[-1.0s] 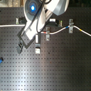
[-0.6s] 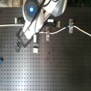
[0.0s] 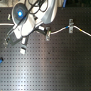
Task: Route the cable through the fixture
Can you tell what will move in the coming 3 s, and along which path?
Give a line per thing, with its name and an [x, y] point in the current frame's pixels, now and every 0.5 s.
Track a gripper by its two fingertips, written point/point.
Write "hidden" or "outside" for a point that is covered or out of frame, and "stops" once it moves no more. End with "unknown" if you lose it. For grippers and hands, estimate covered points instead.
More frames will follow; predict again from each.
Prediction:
white cable with colored bands: [45, 33] [45, 33] [45, 33] [45, 33] [45, 33] [45, 34] [45, 35]
robot's right gripper: [32, 30]/[33, 30] [32, 33]/[32, 33] [31, 31]/[31, 30] [29, 28]/[30, 27] [28, 24]/[28, 23] [26, 22]/[26, 21] [28, 26]/[28, 25]

